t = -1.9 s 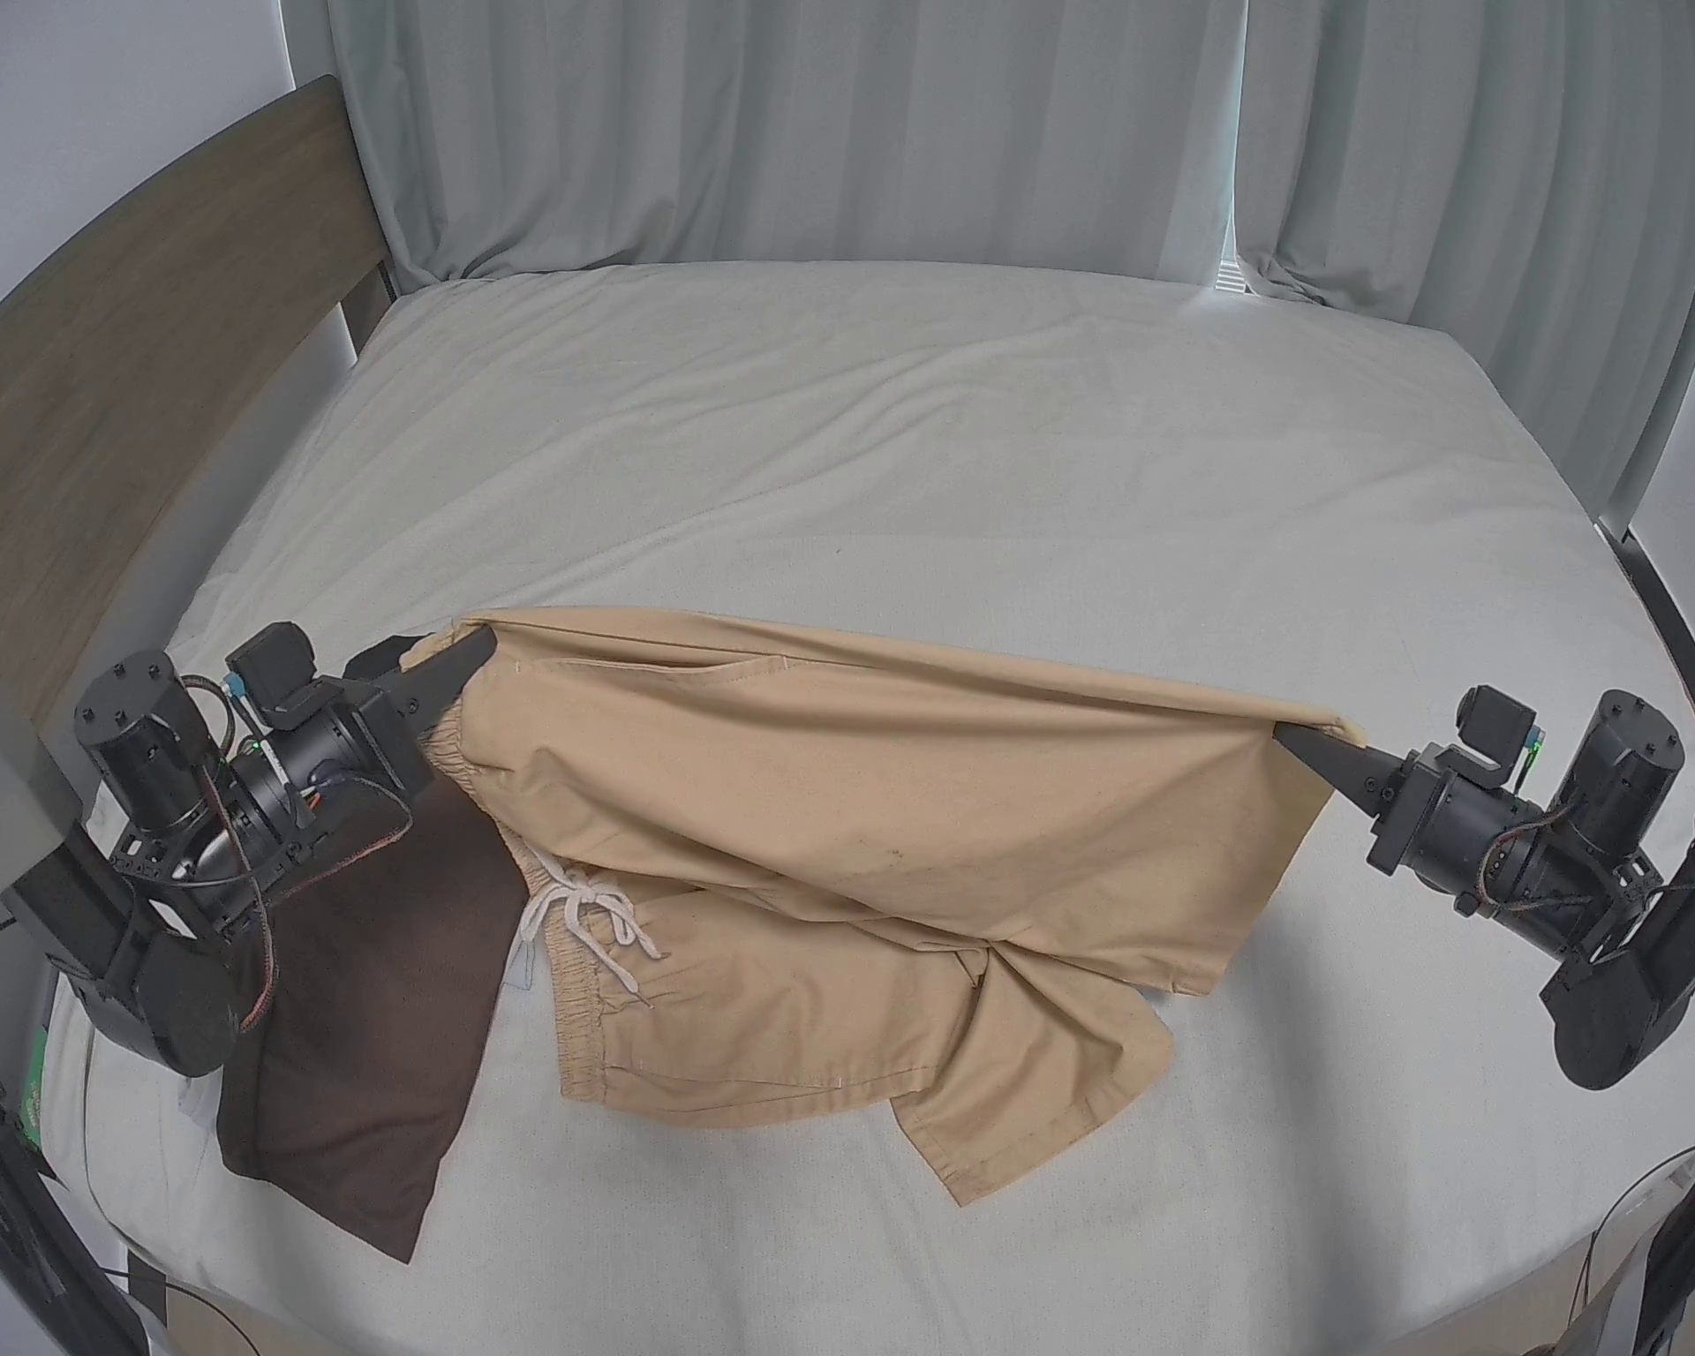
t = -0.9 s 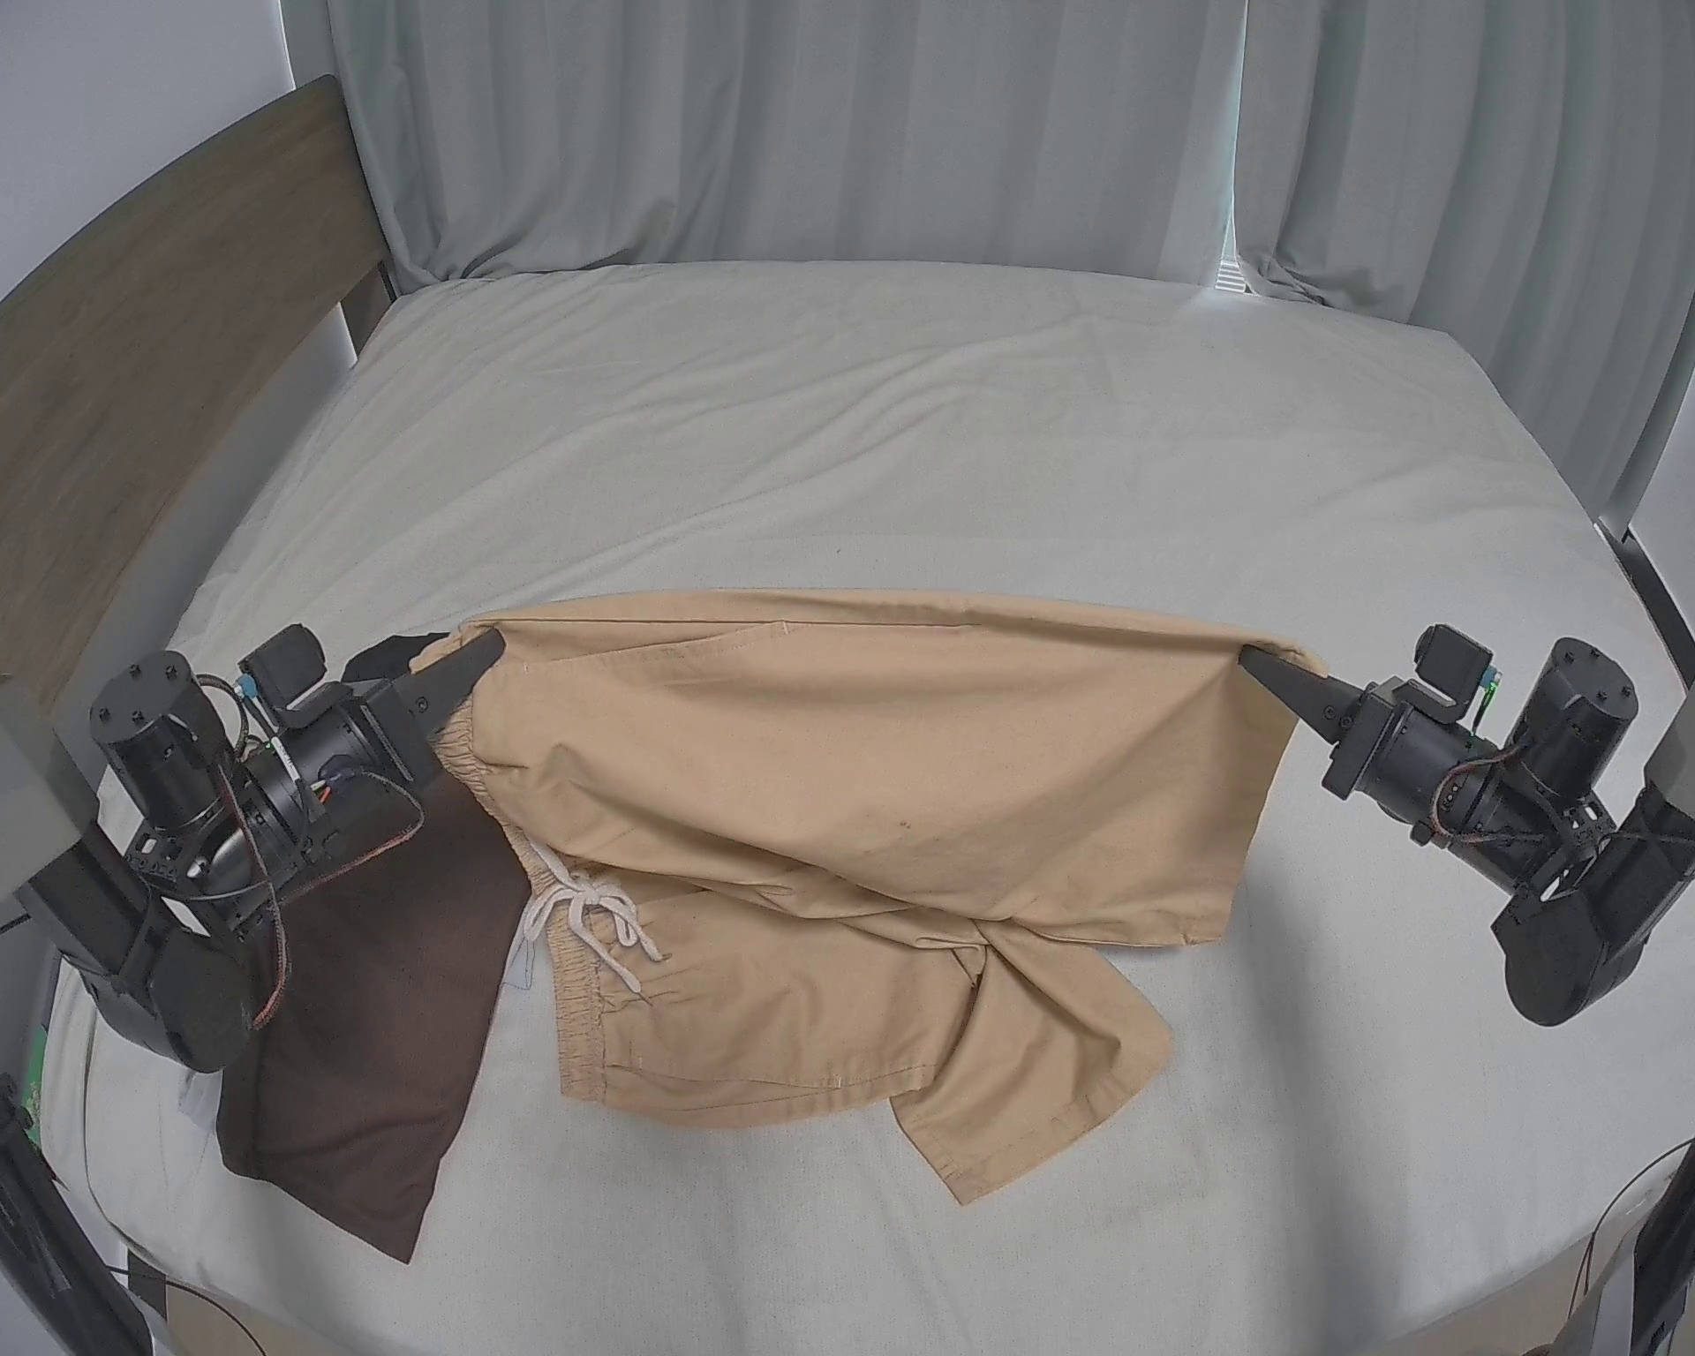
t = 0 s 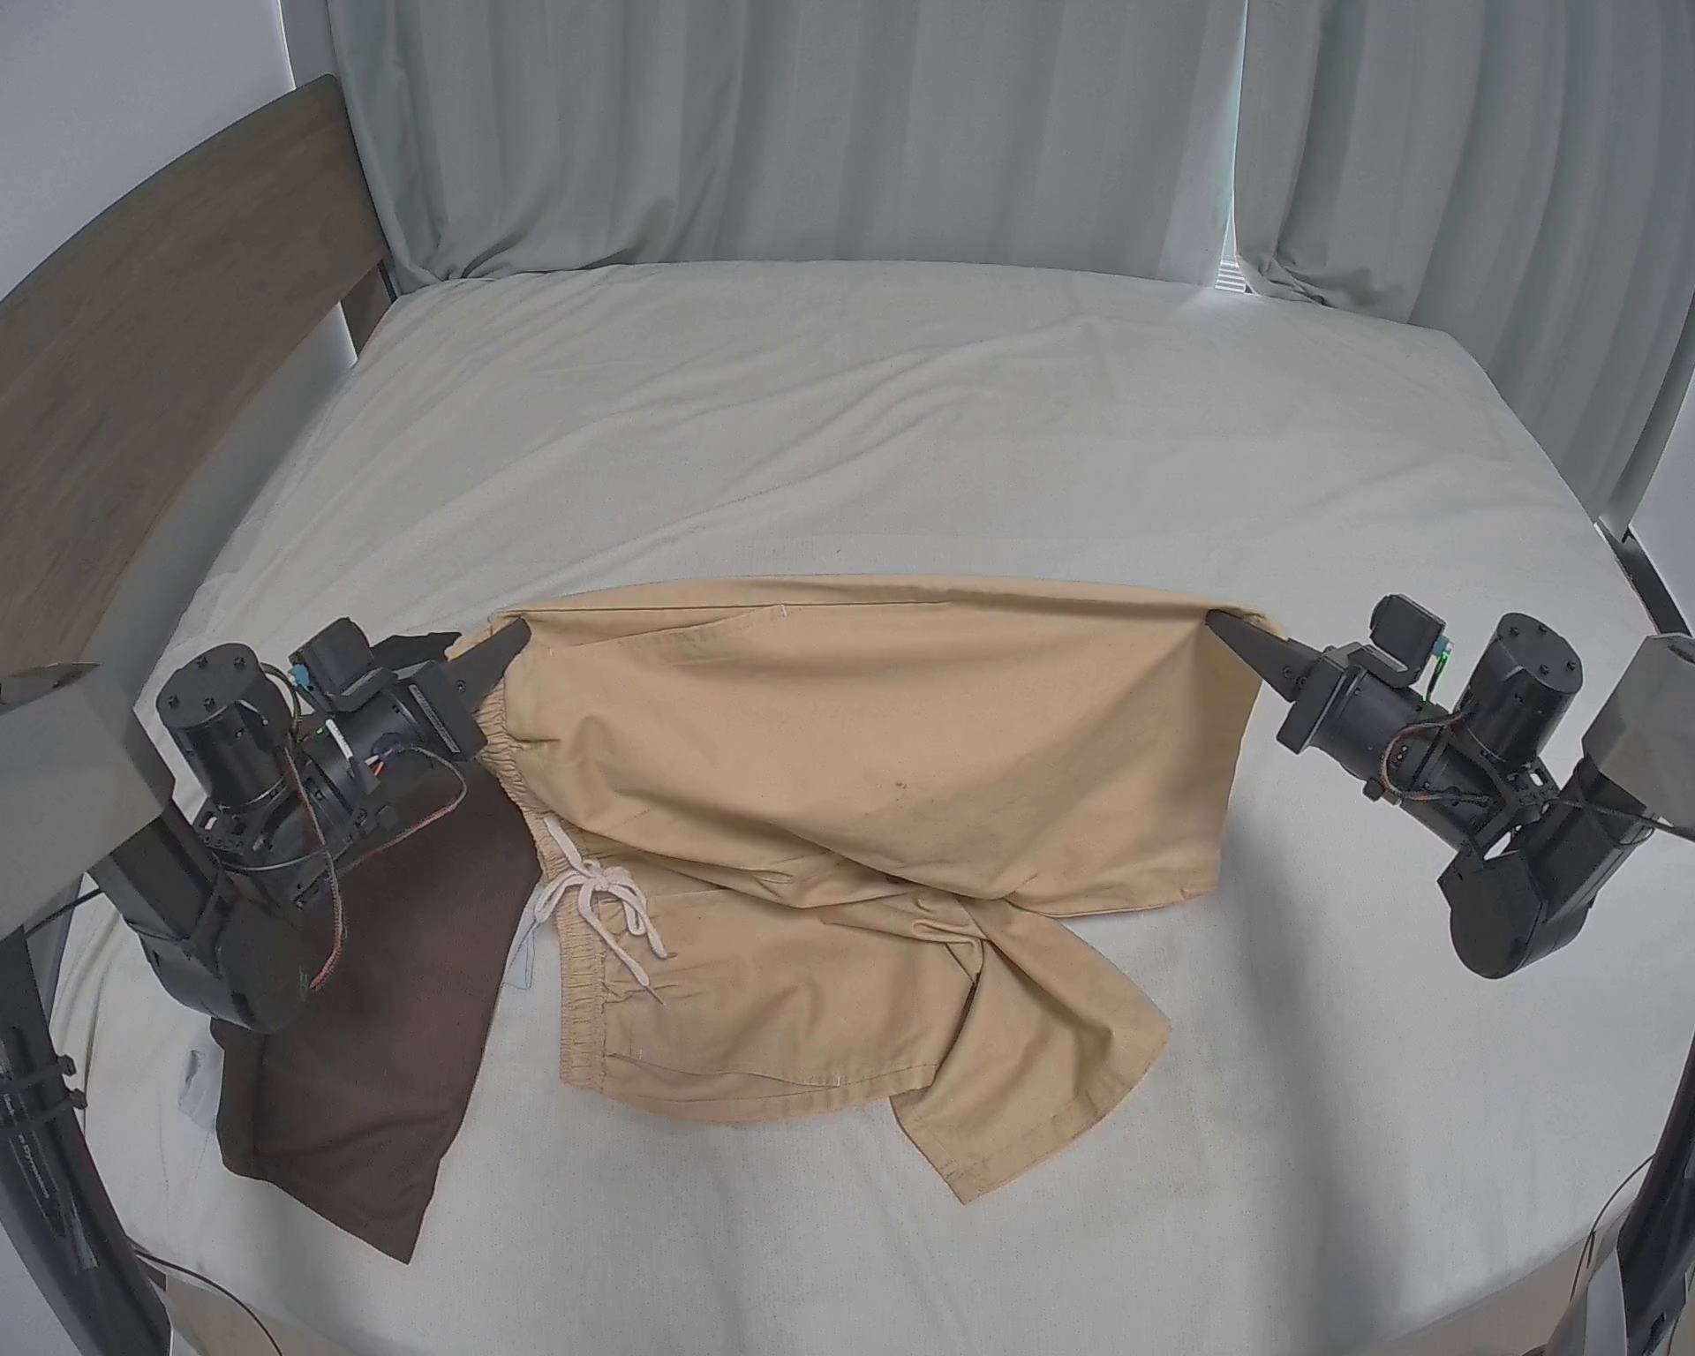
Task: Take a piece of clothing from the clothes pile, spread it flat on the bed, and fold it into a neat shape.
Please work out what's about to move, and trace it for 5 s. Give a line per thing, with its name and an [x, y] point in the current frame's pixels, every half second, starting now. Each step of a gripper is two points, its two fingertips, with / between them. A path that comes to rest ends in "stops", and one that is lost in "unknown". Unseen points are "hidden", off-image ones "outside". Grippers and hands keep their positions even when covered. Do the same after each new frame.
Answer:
tan drawstring shorts: [866, 832] [868, 831] [870, 830] [871, 829] [868, 832] [866, 833] [865, 841] [858, 866] stops
robot's left gripper: [517, 635]/[522, 633] [547, 611]/[551, 610] [568, 611]/[572, 610] [587, 613]/[591, 611] [595, 616]/[598, 614] [594, 612]/[597, 610] [583, 626]/[610, 604] [565, 668]/[610, 613] [528, 688]/[574, 626] [478, 728]/[537, 689] [438, 741]/[500, 738]
robot's right gripper: [1215, 613]/[1217, 612] [1194, 593]/[1197, 592] [1180, 576]/[1183, 577] [1166, 573]/[1168, 574] [1145, 578]/[1147, 578] [1135, 579]/[1137, 579] [1115, 570]/[1141, 572] [1101, 587]/[1157, 587] [1107, 653]/[1167, 641] [1134, 726]/[1195, 709] [1174, 789]/[1231, 764]

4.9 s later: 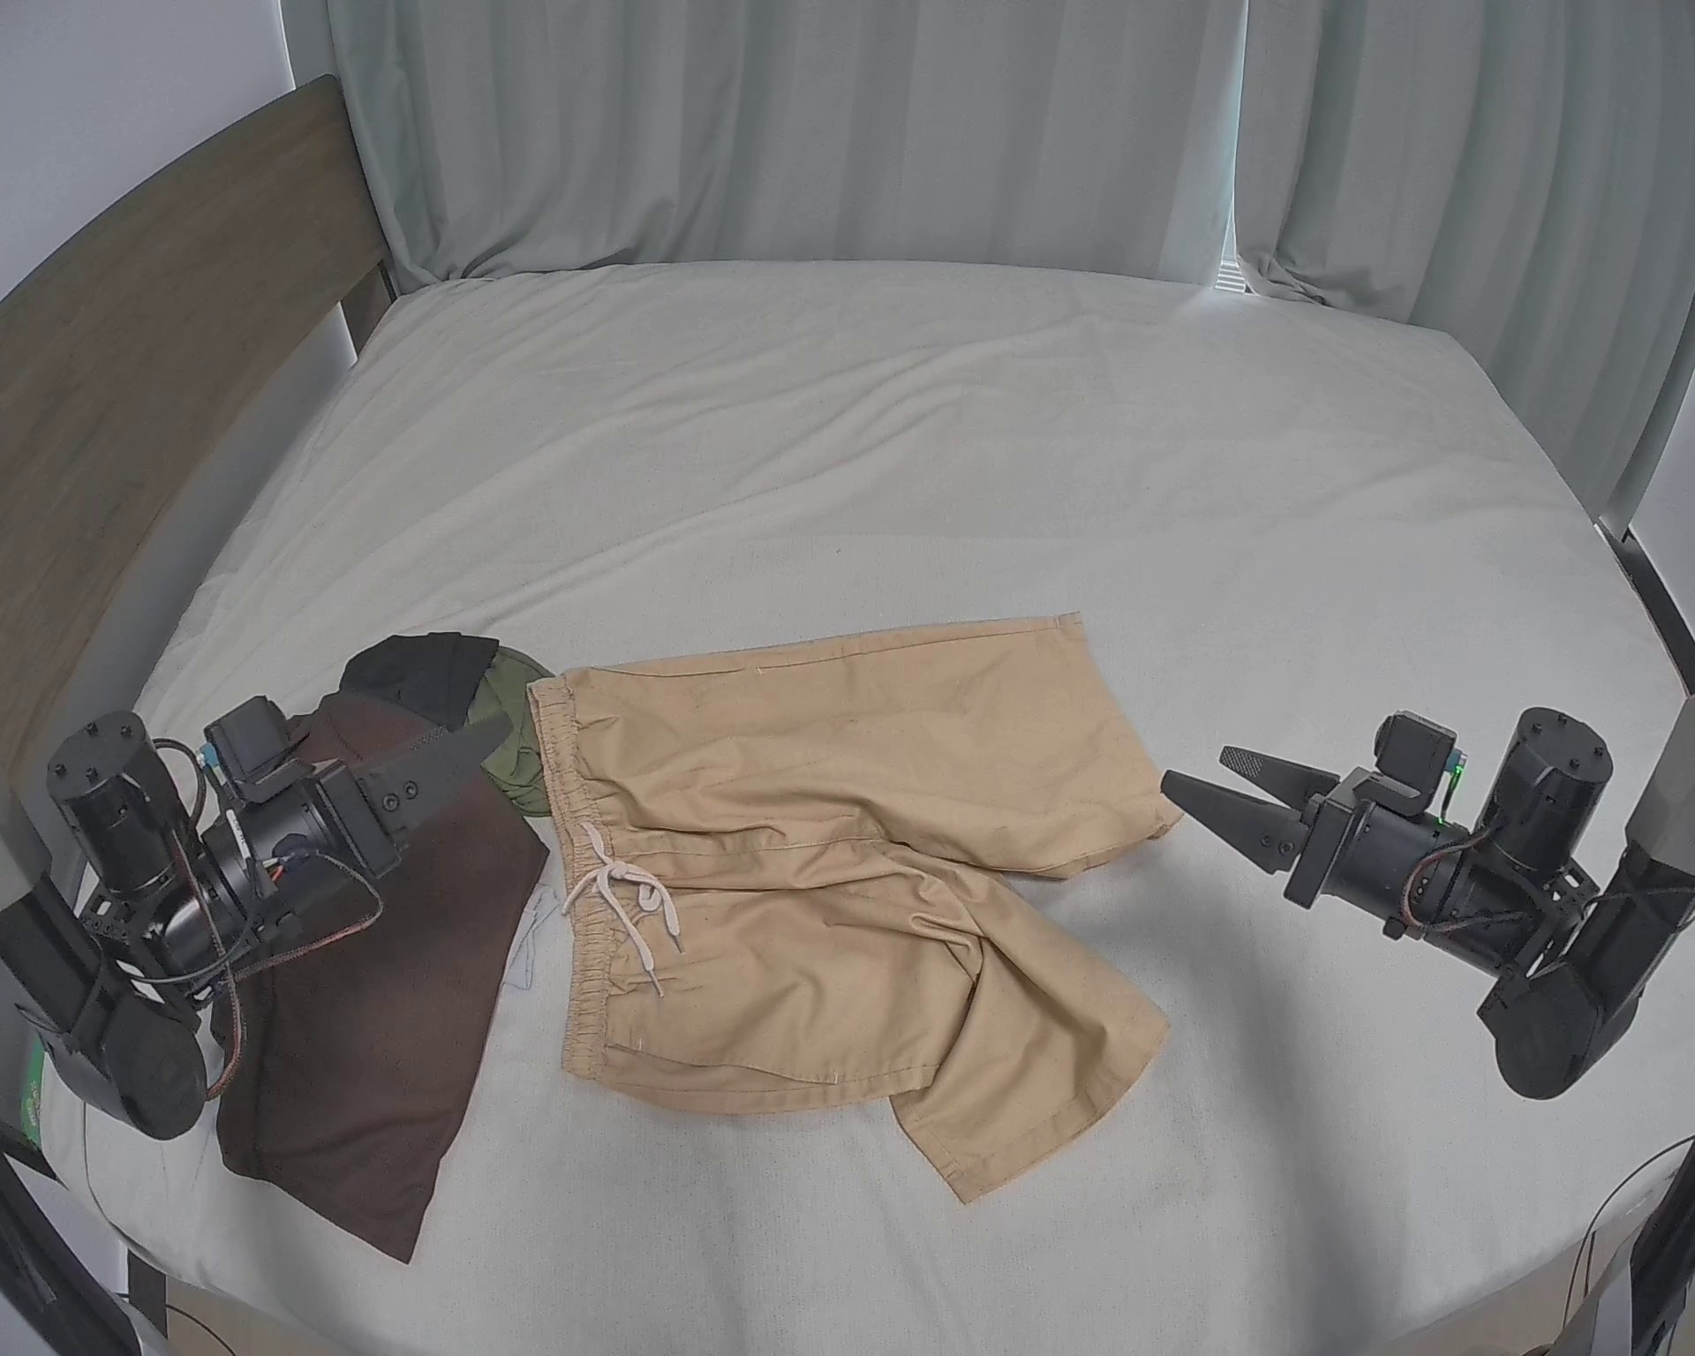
robot's left gripper: [444, 739]/[503, 728] [445, 787]/[530, 846] [475, 859]/[560, 925] [487, 884]/[572, 950] [489, 888]/[573, 953] [490, 889]/[574, 955] [493, 896]/[577, 961] [500, 903]/[584, 971] stops
robot's right gripper: [1169, 776]/[1227, 751] [1177, 810]/[1234, 785] [1156, 895]/[1217, 875] [1137, 987]/[1200, 969] [1103, 1061]/[1170, 1036] [1071, 1087]/[1138, 1060] [1057, 1043]/[1124, 1018] [1086, 958]/[1154, 949] [1112, 951]/[1154, 948] [1162, 906]/[1167, 906] [1172, 810]/[1175, 810]

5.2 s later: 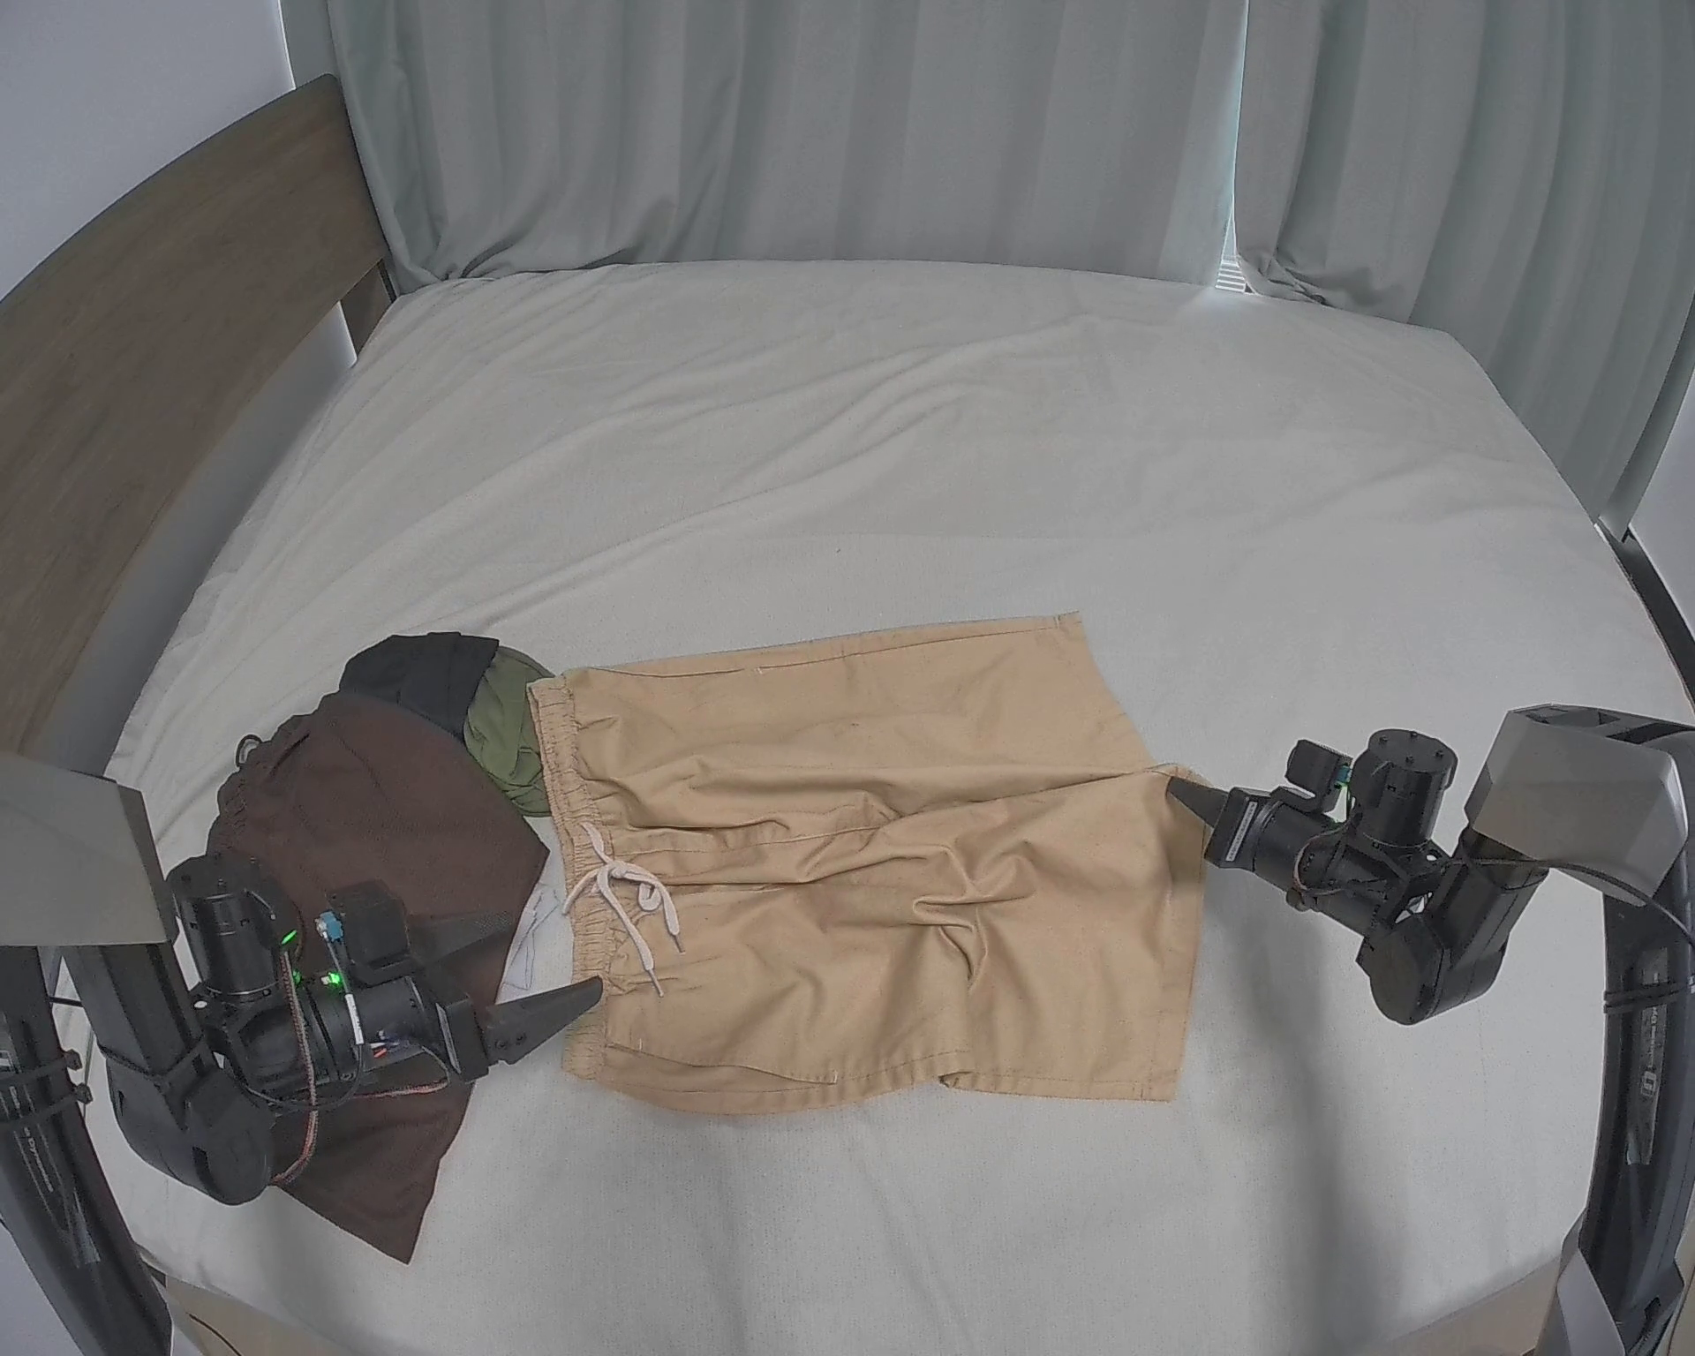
robot's left gripper: [514, 918]/[597, 987] [519, 926]/[602, 995] [518, 926]/[601, 994] [514, 931]/[596, 996] [519, 932]/[600, 987] [517, 940]/[593, 942] [543, 989]/[620, 991] [554, 1027]/[632, 1031] [573, 1052]/[652, 1057] [593, 1066]/[652, 1071] [611, 1066]/[617, 1066]
robot's right gripper: [1176, 779]/[1180, 780] [1163, 777]/[1171, 777] [1146, 838]/[1220, 830] [1145, 937]/[1223, 904] [1145, 923]/[1222, 885] [1148, 926]/[1224, 888] [1145, 932]/[1222, 895] [1141, 939]/[1219, 903] [1140, 943]/[1217, 907] [1139, 950]/[1217, 914] [1149, 1031]/[1223, 983]

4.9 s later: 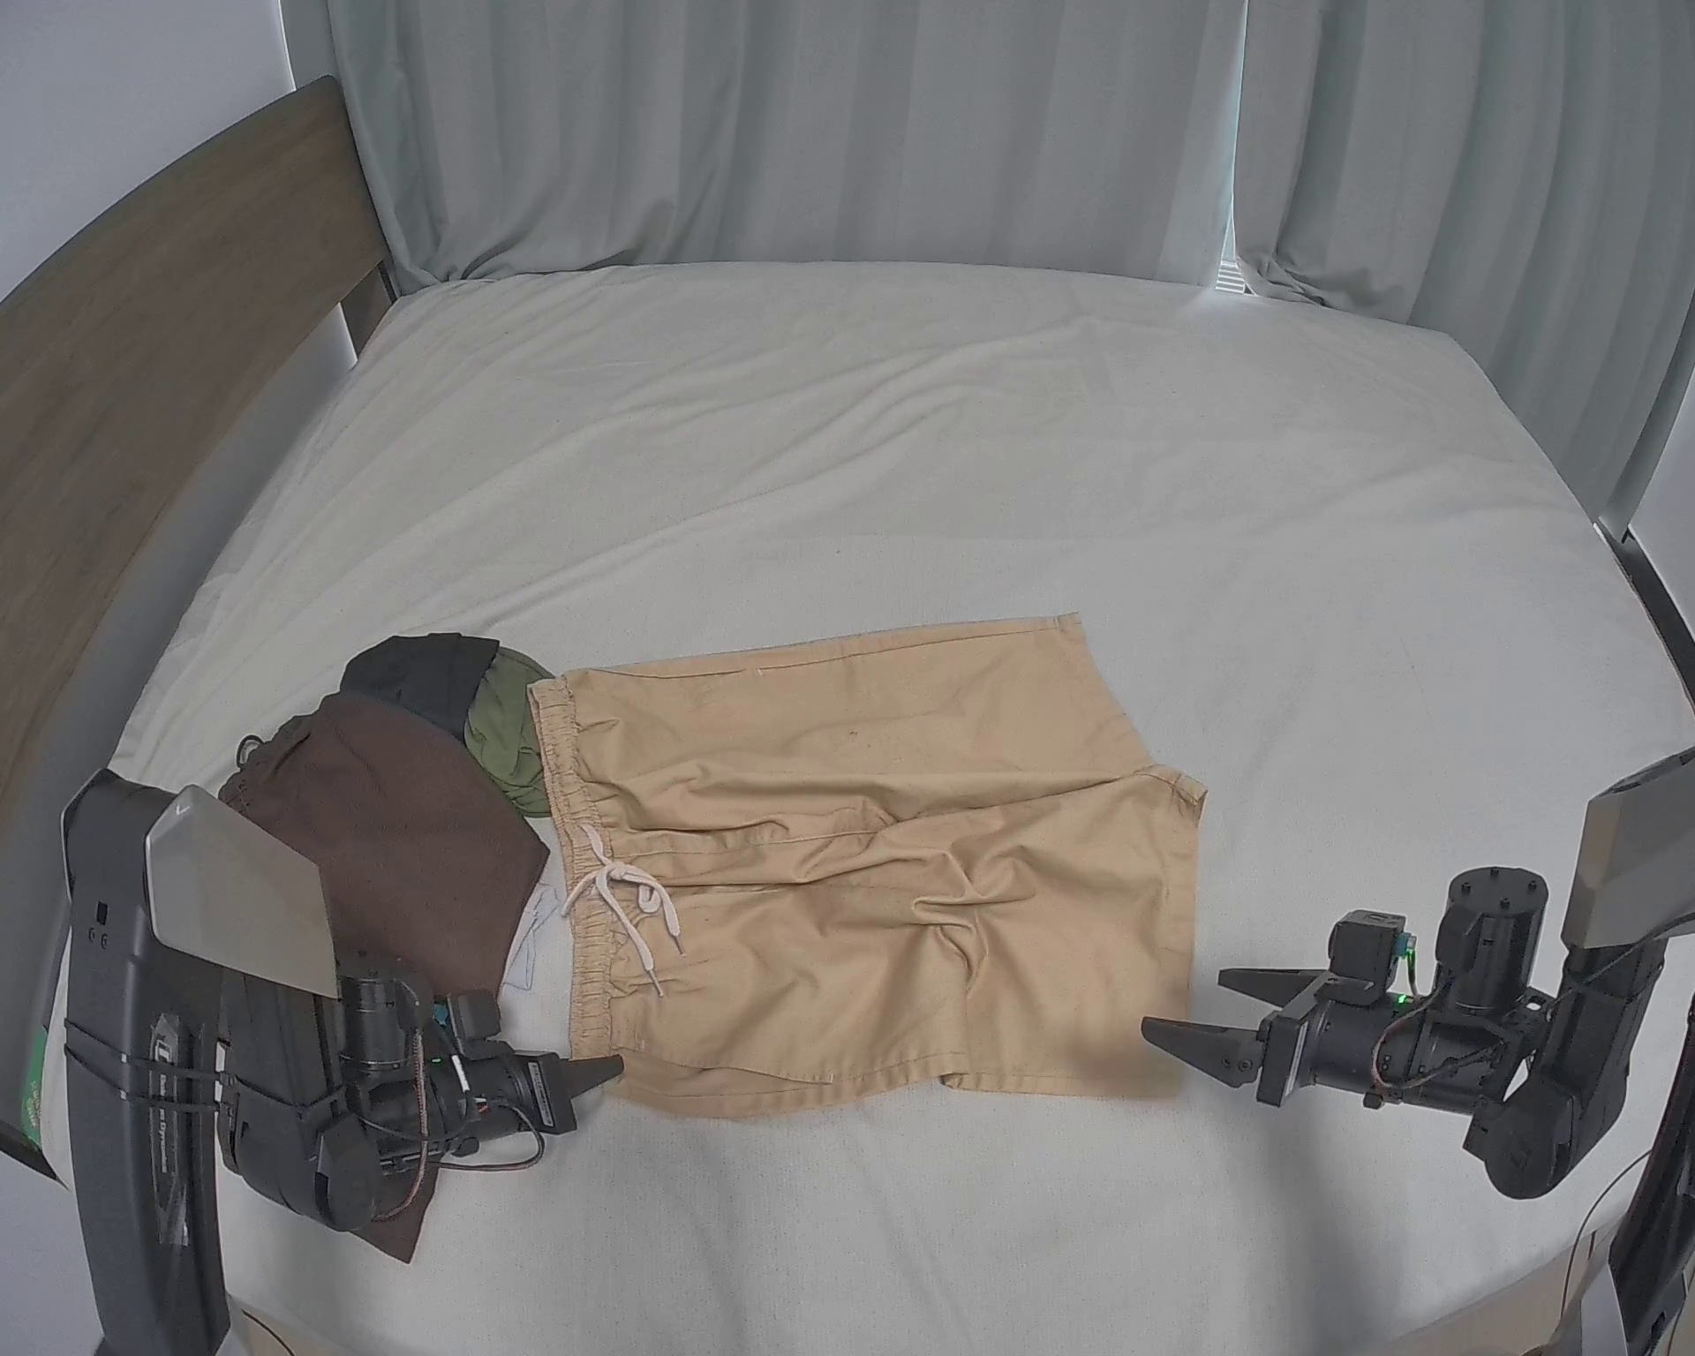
tan drawstring shorts: [871, 863] [871, 863] [871, 863] [871, 863] [871, 863] [871, 863] [871, 863] [873, 885] [875, 907] [877, 930] [877, 930]
robot's left gripper: [611, 1067]/[618, 1067] [610, 1064]/[617, 1064] [611, 1064]/[618, 1064] [611, 1065]/[618, 1065] [611, 1064]/[617, 1064] [611, 1064]/[618, 1064] [611, 1064]/[617, 1065] [590, 1090]/[597, 1092] [560, 1139]/[566, 1142] [549, 1134]/[588, 1154] [530, 1119]/[601, 1154]
robot's right gripper: [1147, 1018]/[1222, 972] [1155, 1063]/[1228, 1017] [1147, 1083]/[1219, 1044] [1122, 1099]/[1193, 1065] [1093, 1090]/[1163, 1070] [1104, 1082]/[1155, 1068] [1131, 1080]/[1135, 1079] [1162, 1112]/[1165, 1110] [1184, 1162]/[1188, 1159] [1176, 1167]/[1200, 1153] [1143, 1174]/[1220, 1130]

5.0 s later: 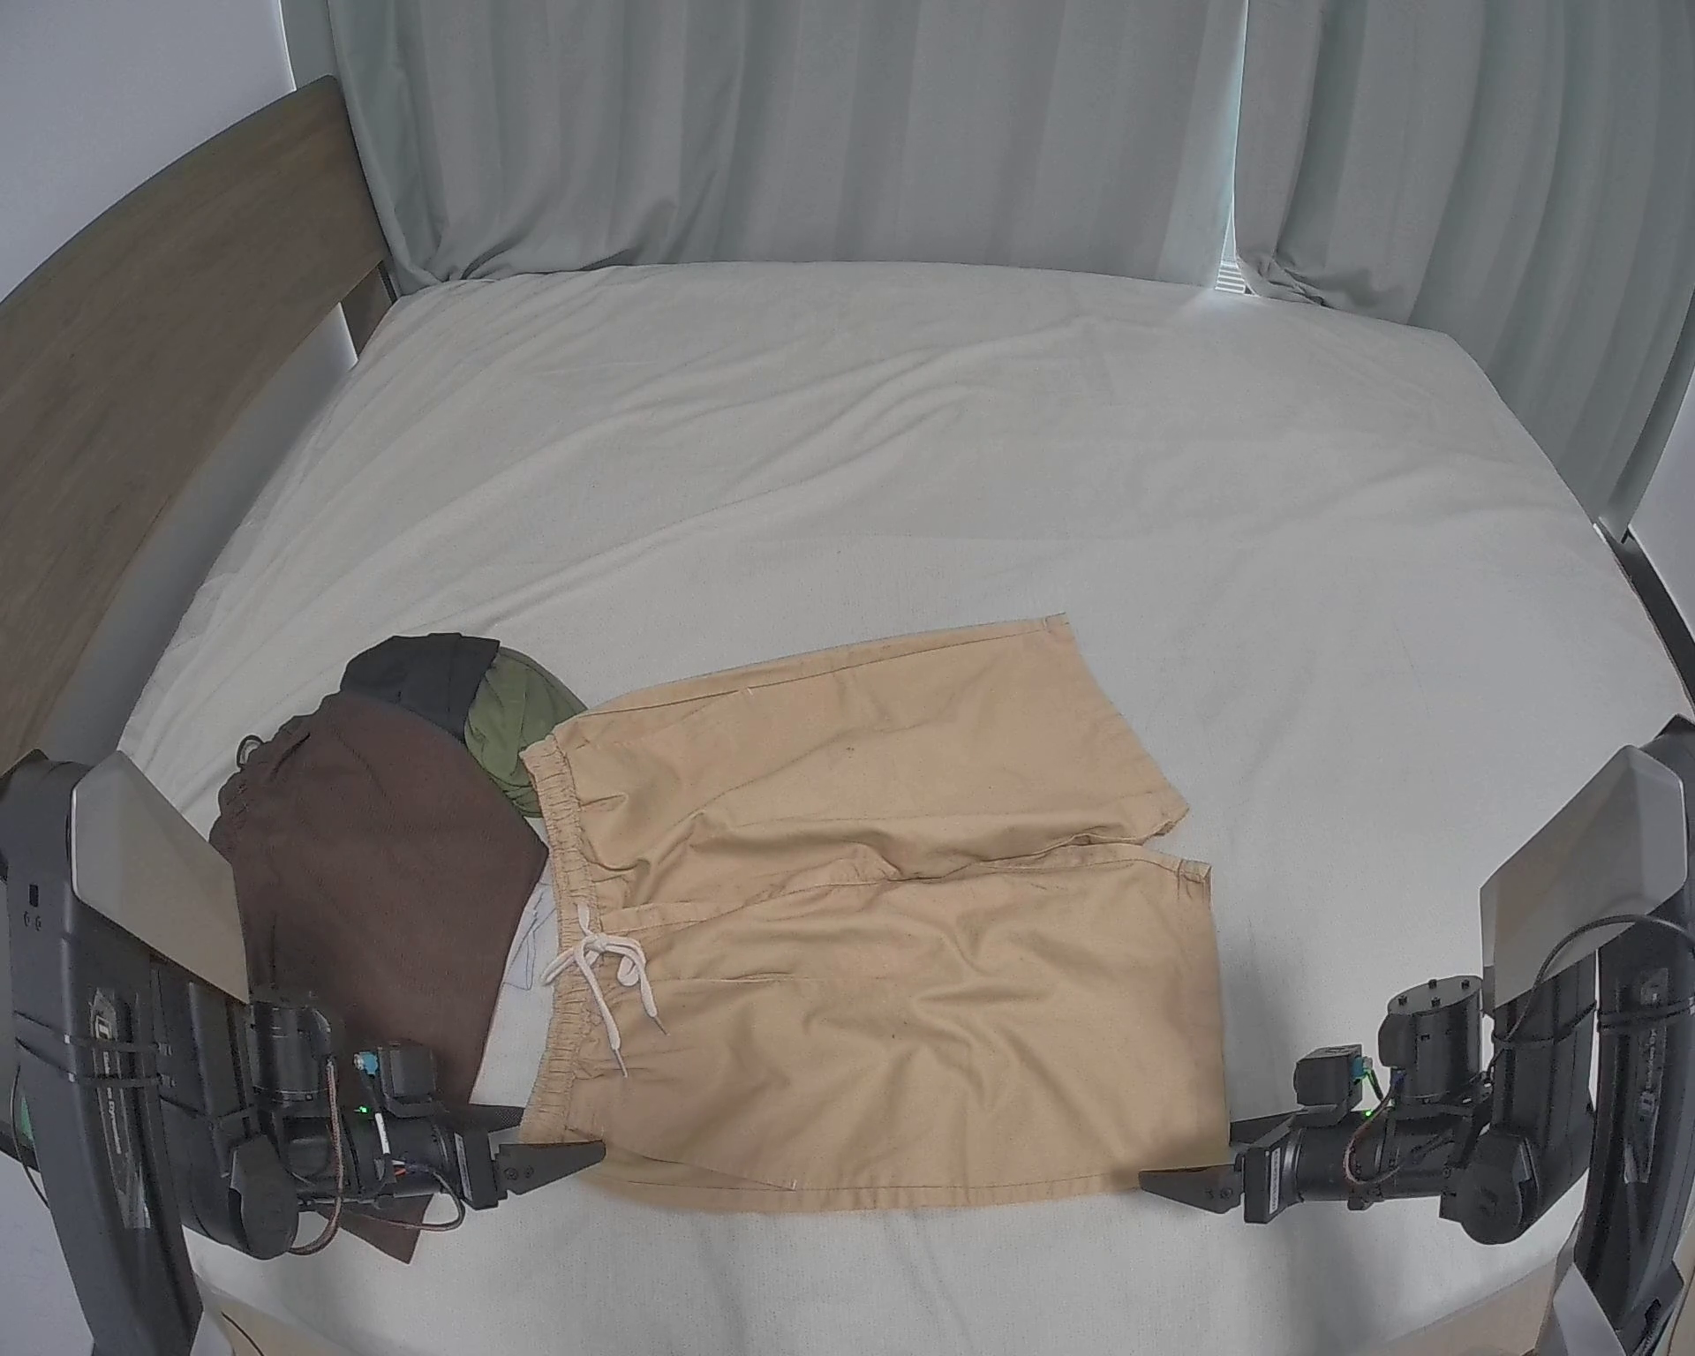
tan drawstring shorts: [877, 930] [877, 930] [877, 930] [877, 930] [877, 933] [877, 941] [877, 944] [876, 938] [873, 921] [872, 903] [874, 888]
robot's left gripper: [530, 1119]/[601, 1154] [547, 1127]/[584, 1145] [564, 1138]/[569, 1141] [565, 1139]/[570, 1141] [567, 1146]/[572, 1149] [555, 1174]/[560, 1178] [560, 1173]/[565, 1178] [567, 1125]/[572, 1129] [571, 1065]/[576, 1068] [570, 1013]/[575, 1016] [563, 978]/[568, 980]
robot's right gripper: [1143, 1174]/[1220, 1130] [1141, 1178]/[1218, 1134] [1139, 1178]/[1215, 1134] [1171, 1163]/[1187, 1154] [1180, 1169]/[1185, 1167] [1187, 1177]/[1192, 1174] [1183, 1160]/[1187, 1157] [1190, 1105]/[1194, 1101] [1200, 1035]/[1203, 1032] [1217, 982]/[1221, 979] [1235, 956]/[1239, 953]

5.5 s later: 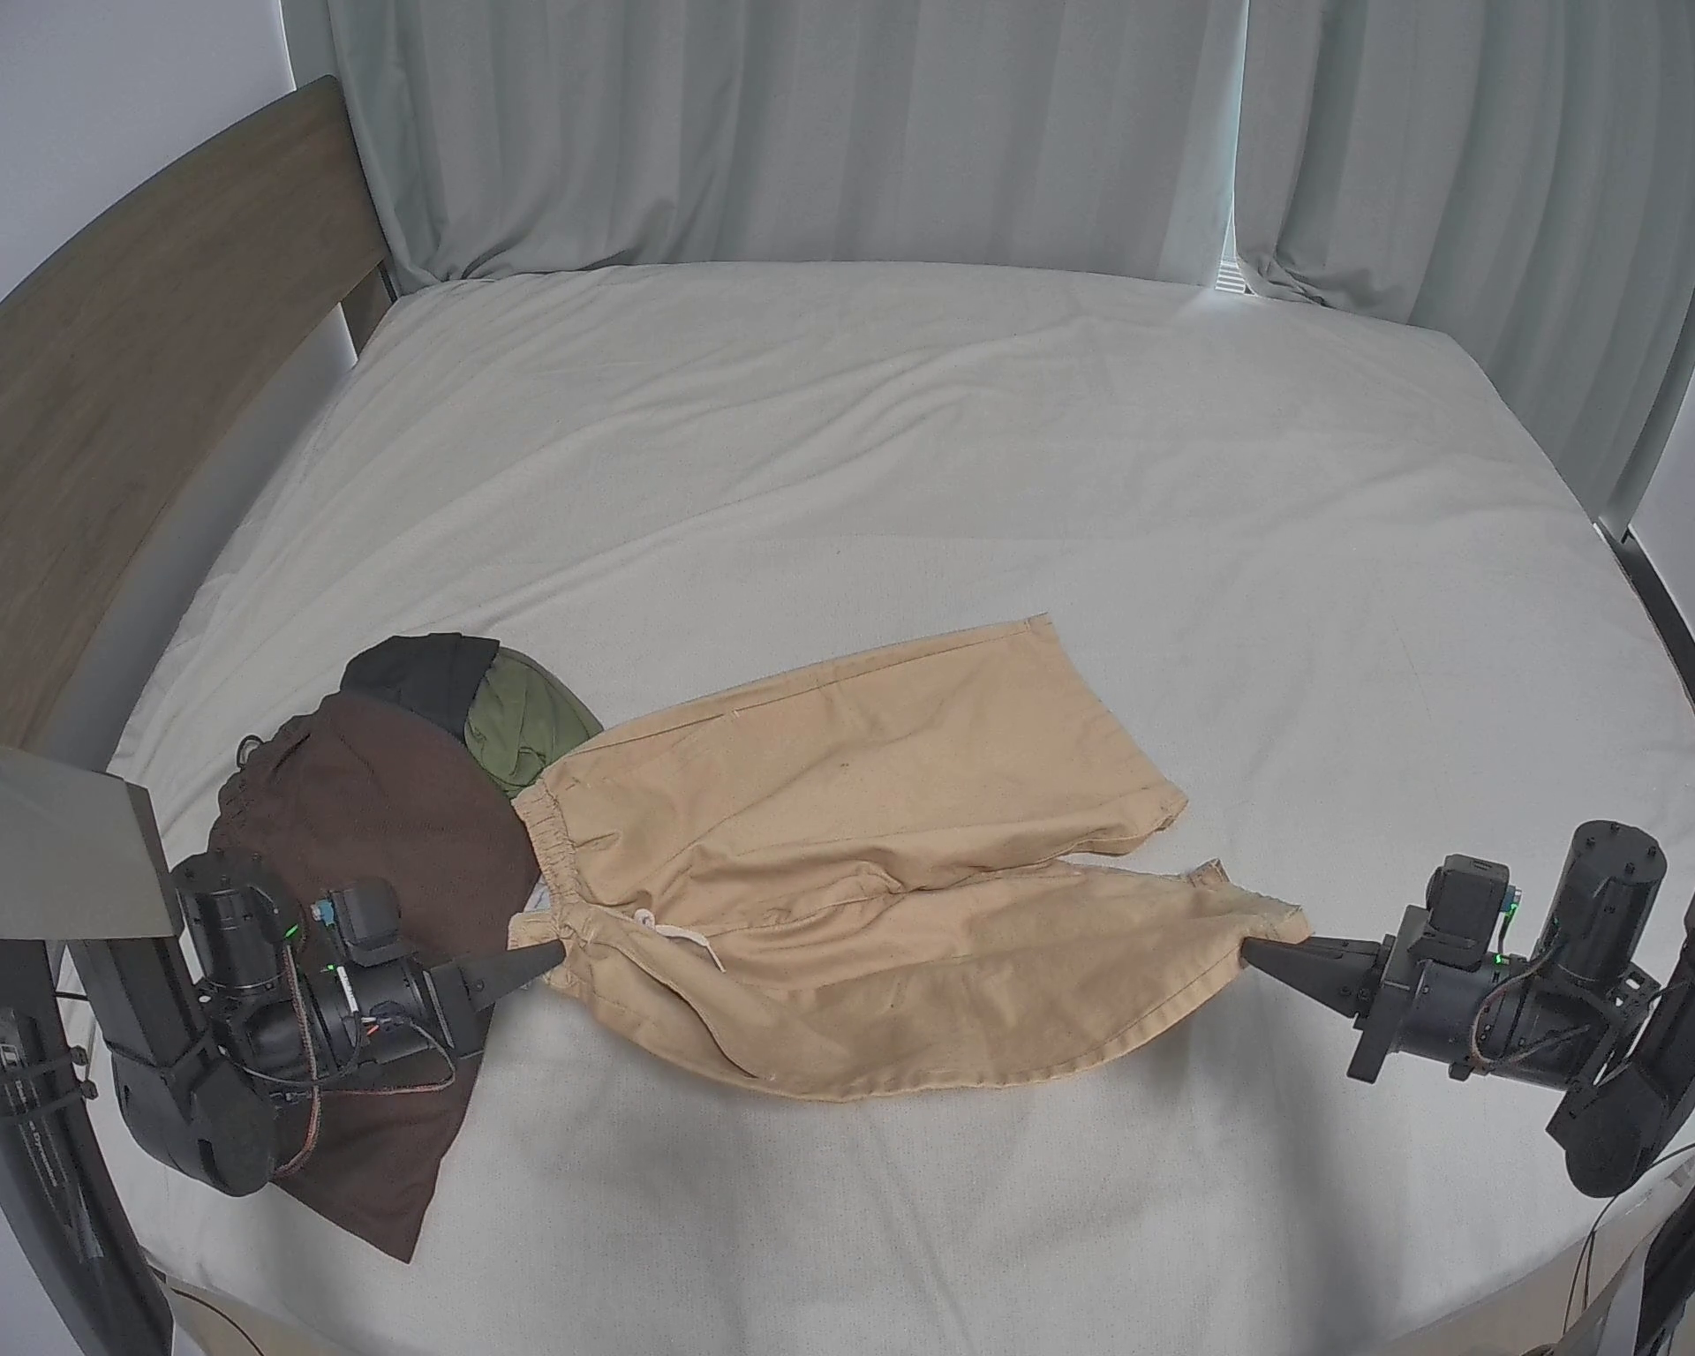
tan drawstring shorts: [877, 874] [879, 850] [879, 850] [877, 839] [877, 824] [877, 808] [877, 797] [877, 787] stops
robot's left gripper: [555, 952]/[560, 953] [544, 915]/[549, 915] [543, 909]/[549, 909] [537, 901]/[543, 901] [519, 873]/[524, 873] [511, 864]/[516, 864] [509, 849]/[515, 848] [509, 833]/[514, 832] [508, 821]/[514, 819] [513, 815]/[519, 813] [527, 819]/[533, 816]
robot's right gripper: [1247, 944]/[1249, 940] [1257, 922]/[1260, 919] [1259, 924]/[1262, 920] [1264, 892]/[1266, 888] [1223, 768]/[1225, 766] [1180, 678]/[1182, 676] [1162, 626]/[1165, 625] [1148, 584]/[1151, 584] [1120, 554]/[1123, 555] [1101, 540]/[1104, 540] [1084, 559]/[1087, 560]

